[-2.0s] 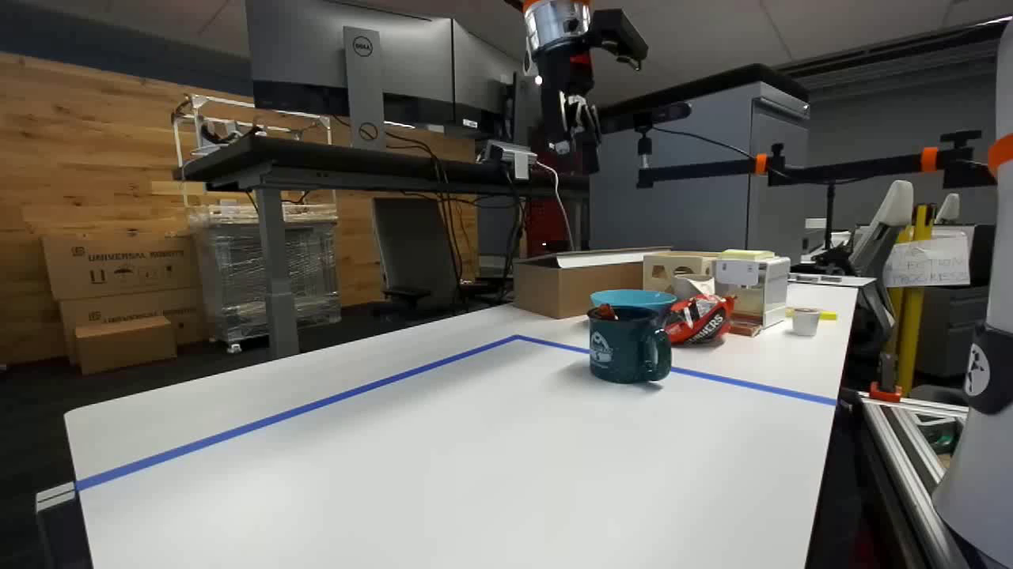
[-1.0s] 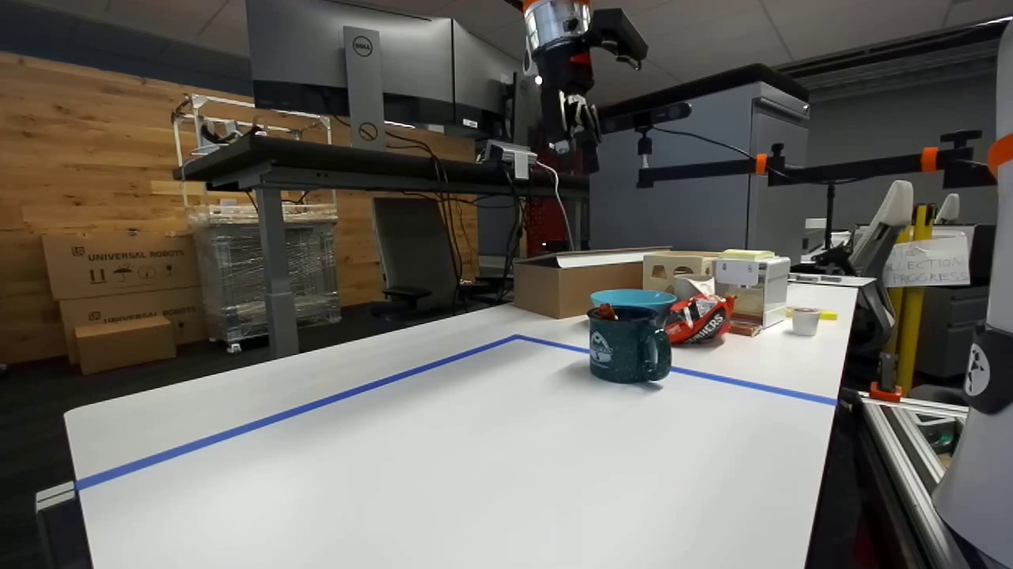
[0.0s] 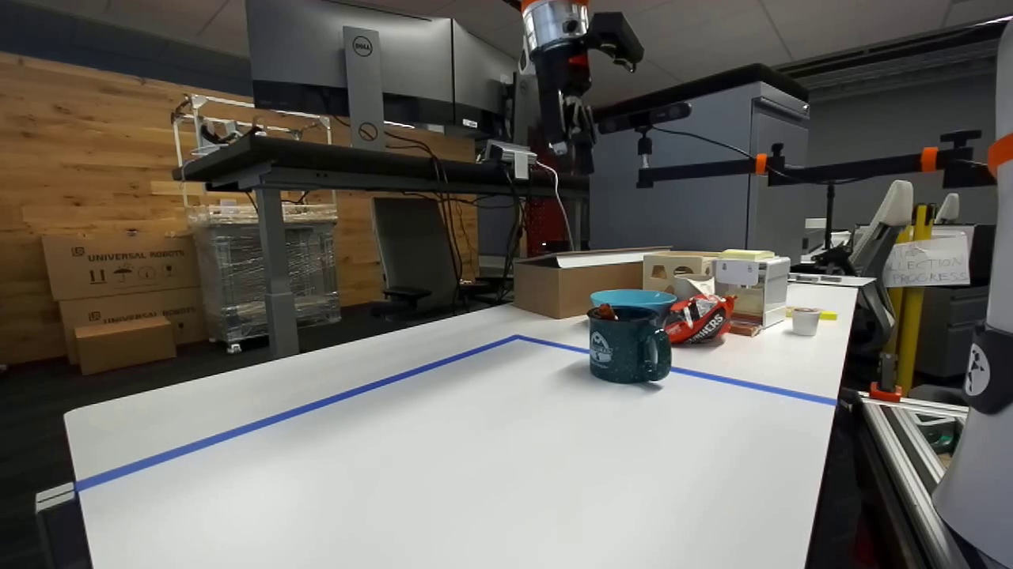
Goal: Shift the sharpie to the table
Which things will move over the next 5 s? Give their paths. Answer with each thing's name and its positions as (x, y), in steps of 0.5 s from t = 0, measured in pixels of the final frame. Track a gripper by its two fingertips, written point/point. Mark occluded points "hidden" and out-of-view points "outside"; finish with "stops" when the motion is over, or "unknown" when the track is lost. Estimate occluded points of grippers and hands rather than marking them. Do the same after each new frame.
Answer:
gripper: (587, 173)/(568, 172) (567, 203)/(567, 208) (571, 234)/(585, 244) (586, 252)/(603, 261) (625, 278)/(640, 286) (613, 280)/(619, 287) (608, 283)/(614, 289) (602, 282)/(630, 293) (602, 281)/(637, 293) (600, 290)/(636, 304) (605, 307)/(631, 318)

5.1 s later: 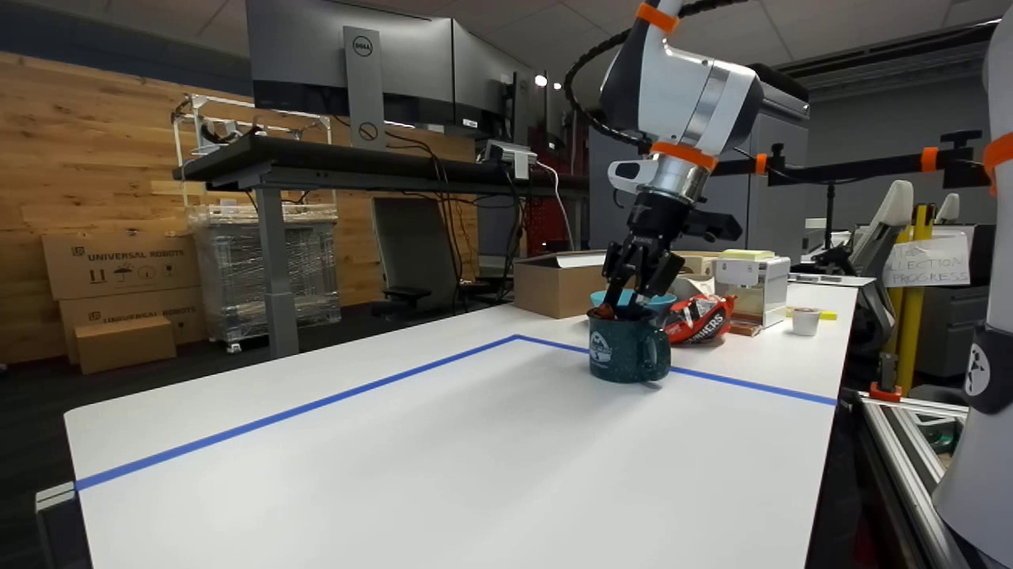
red-capped marker: (616, 330) (616, 330) (616, 332) (618, 332) (611, 325) (601, 317) (586, 291) (547, 265) (526, 283) (519, 321) (501, 345)
gripper: (607, 309)/(629, 319) (606, 309)/(630, 320) (607, 316)/(628, 326) (601, 321)/(622, 332) (601, 333)/(609, 336) (590, 324)/(598, 329) (572, 292)/(580, 296) (533, 262)/(541, 267) (505, 276)/(514, 281) (511, 331)/(520, 335) (489, 352)/(498, 356)

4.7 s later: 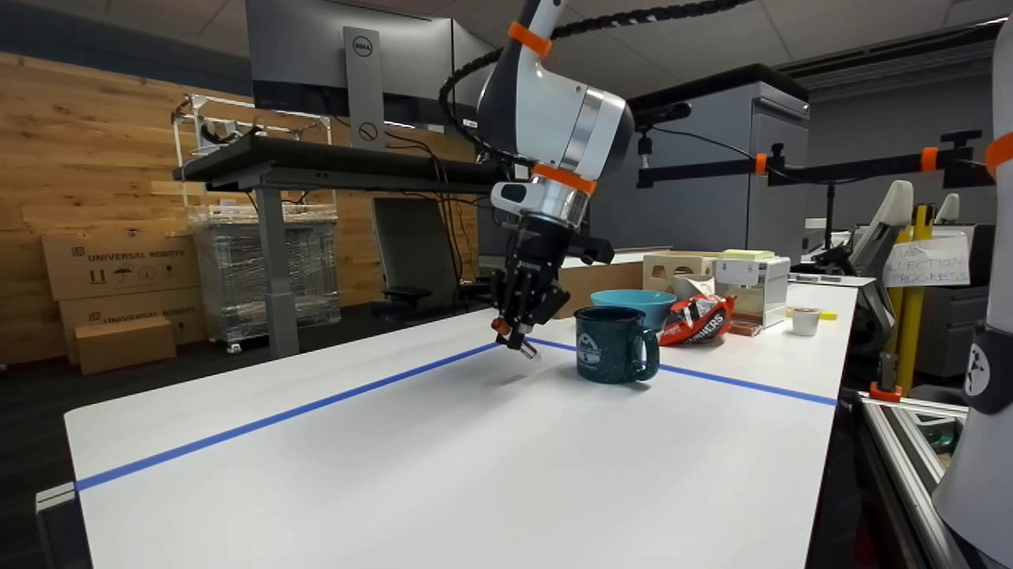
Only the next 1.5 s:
red-capped marker: (516, 338) (488, 350) (471, 376) (461, 377)
gripper: (504, 343)/(513, 348) (476, 358)/(486, 363) (453, 337)/(481, 353) (461, 290)/(494, 313)

